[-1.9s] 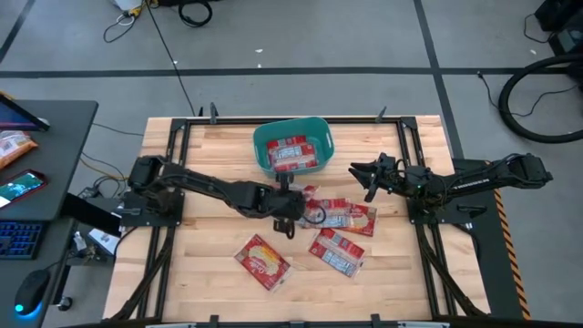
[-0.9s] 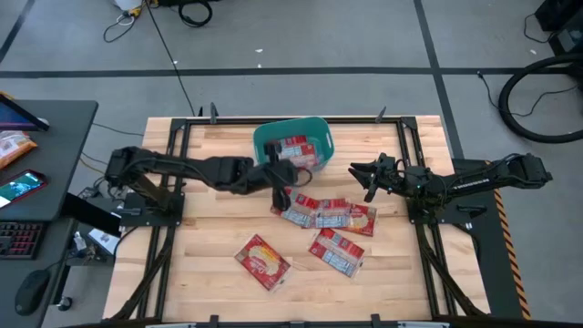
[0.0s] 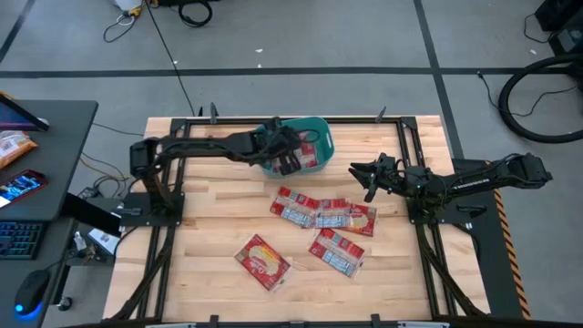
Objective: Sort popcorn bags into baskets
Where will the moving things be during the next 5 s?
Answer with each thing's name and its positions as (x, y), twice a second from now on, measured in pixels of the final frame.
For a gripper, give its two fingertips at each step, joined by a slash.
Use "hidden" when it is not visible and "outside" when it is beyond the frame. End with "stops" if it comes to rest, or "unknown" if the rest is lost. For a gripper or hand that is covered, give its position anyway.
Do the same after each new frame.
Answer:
red popcorn bag with yellow logo: (262, 262) (262, 262) (262, 262) (262, 262) (262, 261) (265, 230) (264, 224) (263, 225) (262, 225) (262, 223) (264, 218)
robot's left gripper: (293, 143)/(293, 143) (301, 161)/(302, 170) (290, 228)/(286, 238) (272, 253)/(268, 263) (258, 263)/(252, 272) (260, 239)/(258, 249) (259, 233)/(258, 243) (260, 235)/(258, 244) (259, 232)/(257, 241) (256, 233)/(256, 233) (255, 230)/(255, 230)

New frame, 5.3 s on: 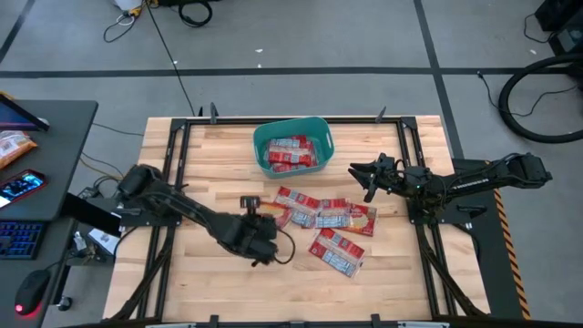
red popcorn bag with yellow logo: (266, 214) (290, 179) (294, 155) (291, 150) (289, 149) stops
red and blue popcorn bag: (295, 208) (295, 208) (295, 208) (295, 208) (295, 208) (295, 208) (295, 206) (294, 202) (291, 196) (294, 179) (293, 156)
robot's left gripper: (261, 220)/(261, 220) (288, 188)/(288, 188) (286, 156)/(286, 156) (284, 150)/(286, 153) (301, 199)/(298, 209) (306, 215)/(302, 230) (301, 208)/(297, 223) (297, 208)/(295, 214) (292, 210)/(292, 210) (296, 191)/(296, 191) (298, 158)/(298, 158)

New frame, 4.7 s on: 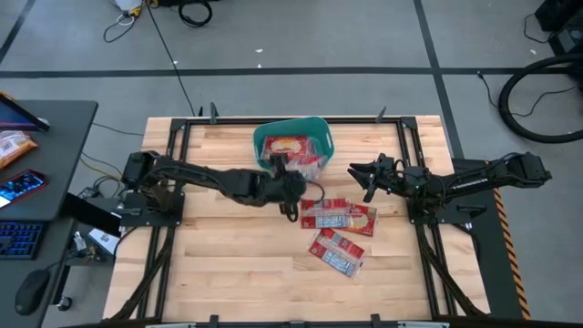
red and blue popcorn bag: (298, 168) (291, 149) (288, 147) stops
red and blue popcorn bag: (325, 213) (325, 213) (325, 213) (325, 213) (325, 213) (325, 213) (312, 211) (299, 208) (299, 207) (296, 204) (290, 203)
robot's left gripper: (299, 176)/(299, 176) (294, 151)/(294, 151) (299, 156)/(300, 165) (321, 203)/(320, 213) (307, 211)/(306, 223) (302, 212)/(301, 223) (303, 213)/(303, 223) (296, 209)/(297, 220) (305, 208)/(306, 223) (298, 211)/(298, 218) (291, 216)/(291, 217)

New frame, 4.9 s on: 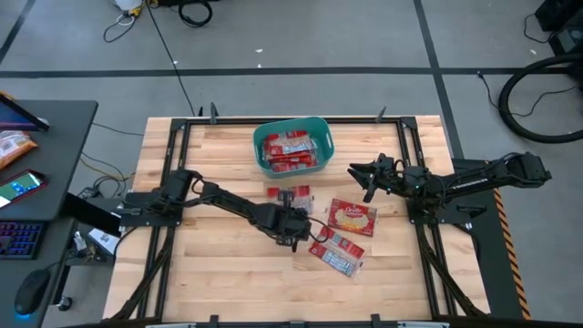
red and blue popcorn bag: (290, 201) (293, 206) (291, 178) (294, 150) (292, 144) stops
red popcorn bag with yellow logo: (352, 218) (352, 218) (352, 218) (352, 218) (352, 218) (352, 218) (352, 218) (338, 217) (322, 216) (311, 215) (311, 216)
robot's left gripper: (292, 215)/(292, 215) (298, 209)/(298, 209) (303, 182)/(303, 182) (301, 146)/(301, 146) (290, 133)/(291, 136) (312, 180)/(310, 190) (333, 213)/(333, 221) (333, 215)/(333, 223) (300, 215)/(300, 223) (300, 219)/(300, 228) (302, 219)/(300, 235)

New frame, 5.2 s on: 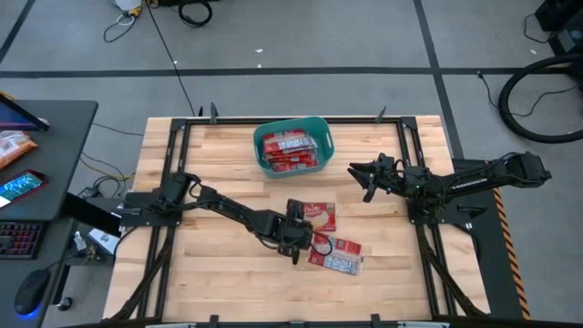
red popcorn bag with yellow logo: (311, 217) (313, 204) (316, 191) (312, 177) (300, 161) (288, 144) (286, 140) stops
red and blue popcorn bag: (335, 253) (335, 253) (335, 253) (335, 253) (335, 253) (335, 253) (335, 253) (335, 253) (335, 253) (335, 253) (319, 241)
robot's left gripper: (302, 216)/(299, 231) (297, 221)/(297, 223) (301, 211)/(301, 211) (295, 167)/(295, 167) (281, 140)/(281, 140) (280, 140)/(283, 148) (308, 192)/(306, 202) (321, 230)/(318, 241) (320, 255)/(318, 266) (324, 257)/(325, 268) (310, 242)/(312, 251)

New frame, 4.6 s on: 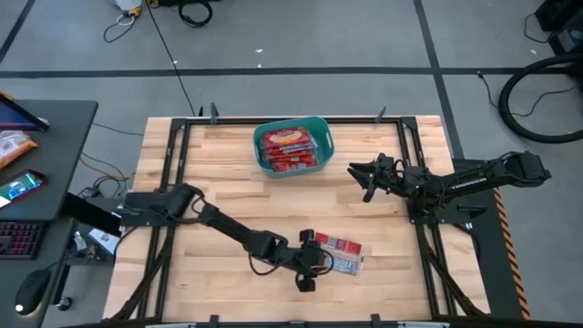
red and blue popcorn bag: (335, 253) (315, 238) (295, 222) (291, 216) (291, 213) (291, 212) (293, 210) (294, 209) (295, 187) (294, 168) (292, 153)
robot's left gripper: (326, 257)/(327, 268) (302, 235)/(304, 245) (285, 218)/(286, 228) (283, 221)/(283, 236) (281, 219)/(280, 227) (280, 224)/(280, 224) (285, 216)/(285, 216) (287, 209)/(287, 209) (288, 187)/(288, 187) (289, 157)/(289, 157) (280, 127)/(280, 127)

